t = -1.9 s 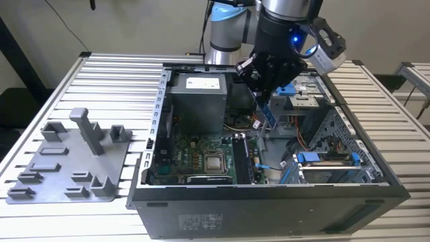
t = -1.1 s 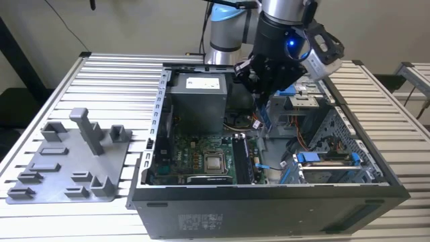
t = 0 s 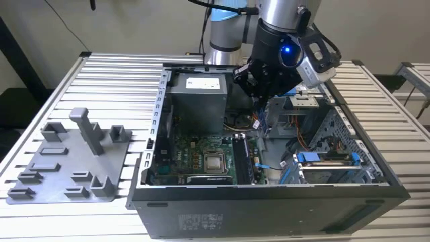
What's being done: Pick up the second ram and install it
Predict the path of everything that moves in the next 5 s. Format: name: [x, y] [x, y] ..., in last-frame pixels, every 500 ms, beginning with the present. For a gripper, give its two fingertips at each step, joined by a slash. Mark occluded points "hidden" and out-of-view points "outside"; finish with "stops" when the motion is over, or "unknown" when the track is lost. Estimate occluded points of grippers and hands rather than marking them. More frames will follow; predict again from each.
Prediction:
blue RAM stick: [261, 116] [260, 118] [259, 121] [259, 122] [258, 124] [258, 124] [256, 126] [254, 129] [252, 131] [249, 133] [247, 135]
gripper: [261, 108]/[259, 108] [260, 110]/[258, 110] [259, 112]/[258, 112] [259, 113]/[257, 113] [259, 114]/[257, 114] [259, 115]/[257, 115] [258, 116]/[256, 116] [257, 119]/[256, 119] [253, 121]/[251, 122] [247, 124]/[245, 124] [245, 127]/[243, 127]

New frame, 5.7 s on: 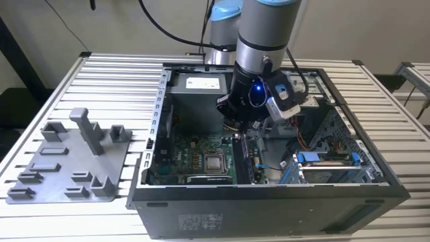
blue RAM stick: [243, 138] [242, 141] [242, 143] [242, 145] [242, 148] [242, 150] [243, 152] [243, 154] [243, 155] stops
gripper: [244, 130]/[242, 130] [243, 133]/[241, 133] [242, 134]/[241, 134] [242, 138]/[240, 138] [242, 141]/[240, 141] [242, 144]/[241, 144] [242, 146]/[241, 146] [243, 148]/[241, 148] [243, 150]/[241, 150] stops

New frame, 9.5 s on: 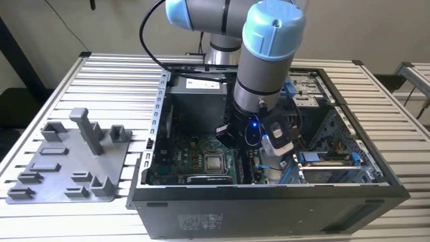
gripper: [242, 155]/[240, 155] [243, 155]/[241, 155] [243, 155]/[242, 155] [243, 155]/[241, 155] [243, 155]/[242, 155] [243, 154]/[241, 154] [245, 152]/[241, 152] [247, 147]/[242, 147] stops

